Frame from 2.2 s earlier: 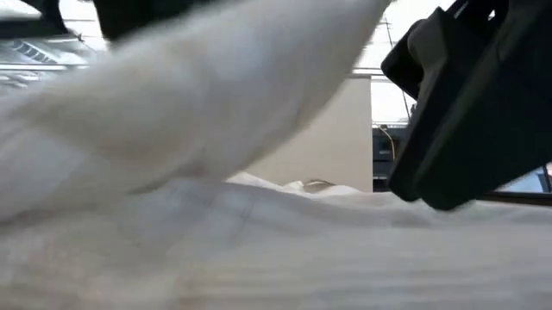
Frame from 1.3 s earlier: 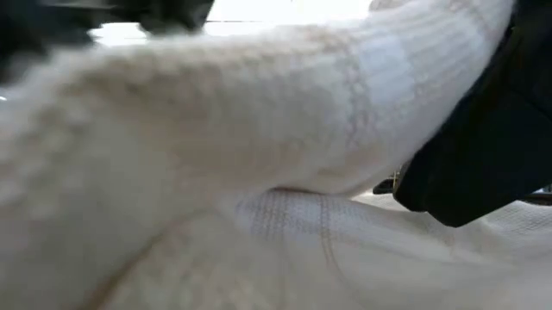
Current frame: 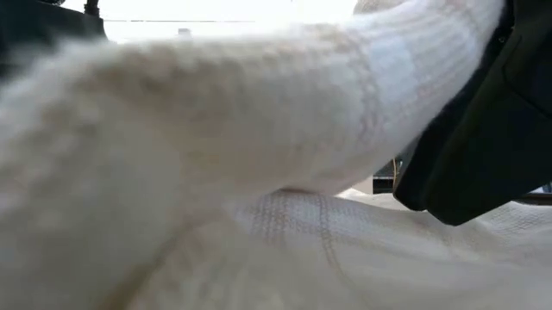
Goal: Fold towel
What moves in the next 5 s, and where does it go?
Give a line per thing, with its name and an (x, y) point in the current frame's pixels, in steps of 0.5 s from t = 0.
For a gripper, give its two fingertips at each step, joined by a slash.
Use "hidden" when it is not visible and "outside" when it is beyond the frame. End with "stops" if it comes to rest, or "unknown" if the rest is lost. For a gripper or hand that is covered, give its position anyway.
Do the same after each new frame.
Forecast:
cream plaid towel: (257, 185) (262, 188) (299, 199) (325, 211) (326, 219) (317, 225) (264, 223) (211, 221) (190, 220) (244, 213) (285, 209)
robot's left gripper: (53, 230)/(46, 232) (160, 102)/(160, 102) (298, 102)/(297, 102) (334, 149)/(330, 158) (358, 70)/(358, 82) (238, 156)/(210, 168) (201, 168)/(164, 183) (208, 171)/(172, 183) (182, 221)/(127, 239) (159, 212)/(115, 231) (200, 154)/(169, 167)
robot's right gripper: (431, 207)/(405, 200) (435, 209)/(407, 202) (433, 207)/(408, 202) (515, 203)/(467, 202) outside outside (316, 222)/(293, 228) (427, 125)/(417, 122) (386, 185)/(386, 178) (461, 234)/(451, 232) (481, 79)/(458, 90)

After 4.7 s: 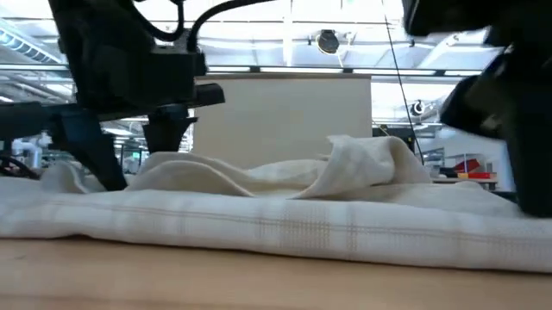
cream plaid towel: (280, 209) (289, 209) (291, 211) (292, 212) (315, 214) (388, 189) (392, 202) (392, 202) (407, 201) (422, 199) (431, 198)
robot's left gripper: (167, 205)/(130, 221) (205, 157)/(167, 167) (198, 181)/(154, 193) (199, 181)/(155, 194) (203, 211)/(165, 228) (233, 206)/(207, 221) (254, 165)/(233, 180) (324, 80)/(272, 72) (398, 206)/(390, 225) (393, 226)/(388, 246) (387, 225)/(384, 243)
robot's right gripper: outside/(529, 222) (412, 57)/(393, 64) (361, 111)/(333, 113) (379, 182)/(353, 182) (417, 189)/(414, 189) (400, 63)/(399, 65) (446, 130)/(445, 131) (441, 130)/(440, 130) (411, 100)/(409, 104) outside outside/(528, 66)

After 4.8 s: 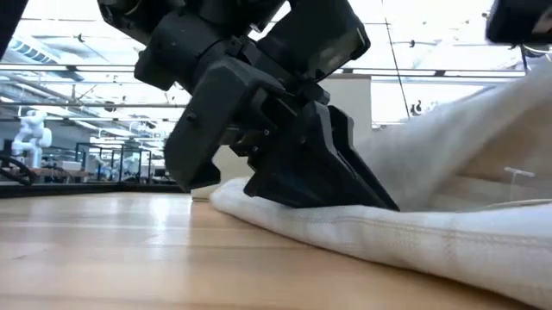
robot's right gripper: outside (429, 67)/(423, 79) outside outside outside outside outside outside outside outside outside

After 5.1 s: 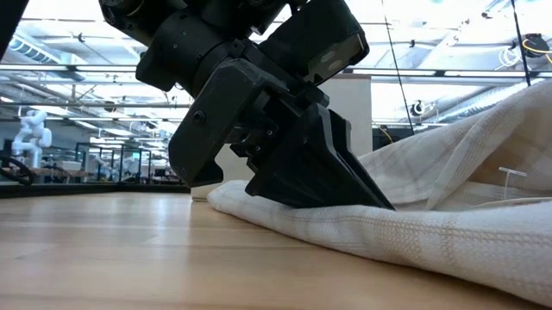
cream plaid towel: (431, 198) (432, 200) (433, 202) (436, 197) (439, 189) (446, 186) (446, 200) (446, 199) (447, 186) (441, 195) (433, 198)
robot's left gripper: (384, 231)/(380, 249) (384, 230)/(381, 247) (384, 230)/(381, 247) (385, 227)/(382, 244) (360, 173)/(344, 189) (363, 242)/(333, 270) (365, 260)/(335, 290) (363, 263)/(333, 294) (363, 255)/(334, 283) (310, 224)/(275, 243) (239, 146)/(210, 156)
robot's right gripper: outside outside outside outside (531, 91)/(530, 92) (394, 79)/(393, 79) (345, 156)/(346, 158) (405, 144)/(381, 160) outside/(424, 72) outside outside

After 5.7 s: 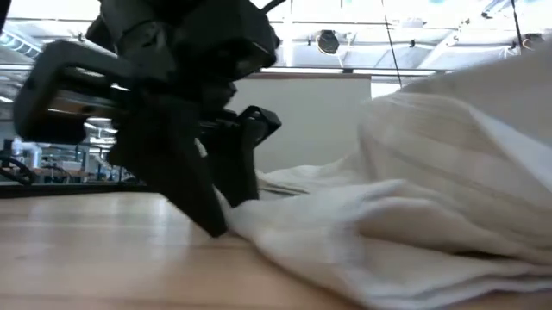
cream plaid towel: (423, 202) (413, 210) (405, 207) (399, 202) (395, 200) (390, 200) (385, 200) (379, 200) (369, 193) (351, 204) (345, 212)
robot's left gripper: (255, 232)/(222, 243) (322, 174)/(299, 158) (270, 227)/(245, 237) (280, 219)/(250, 220) (275, 222)/(242, 223) (244, 225)/(203, 228) (289, 142)/(270, 154) (299, 175)/(286, 188) (292, 176)/(292, 177) (215, 131)/(215, 132) (198, 200)/(195, 201)
robot's right gripper: outside (461, 146)/(418, 140) outside outside outside/(530, 234) outside outside outside outside outside outside

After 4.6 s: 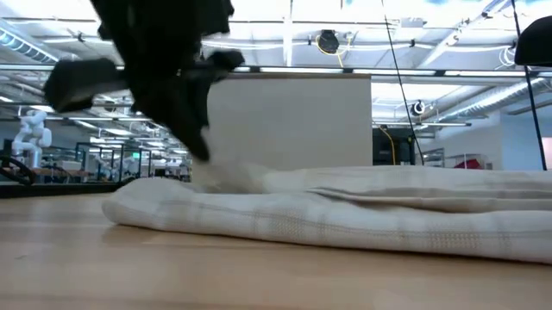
cream plaid towel: (345, 211) (345, 212) (343, 212) (340, 212) (336, 213) (330, 201) (307, 209) (288, 225) (279, 234) (275, 238) (273, 241)
robot's left gripper: (208, 156)/(208, 156) (199, 199)/(196, 200) (202, 197)/(198, 199) (196, 197)/(192, 200) (193, 197)/(189, 200) (201, 152)/(197, 154) (131, 155)/(124, 156) (105, 197)/(97, 198) (92, 205)/(21, 215) (66, 207)/outside (21, 162)/outside
robot's right gripper: outside outside outside outside outside outside outside outside outside (550, 92)/(499, 93) (342, 123)/(336, 117)

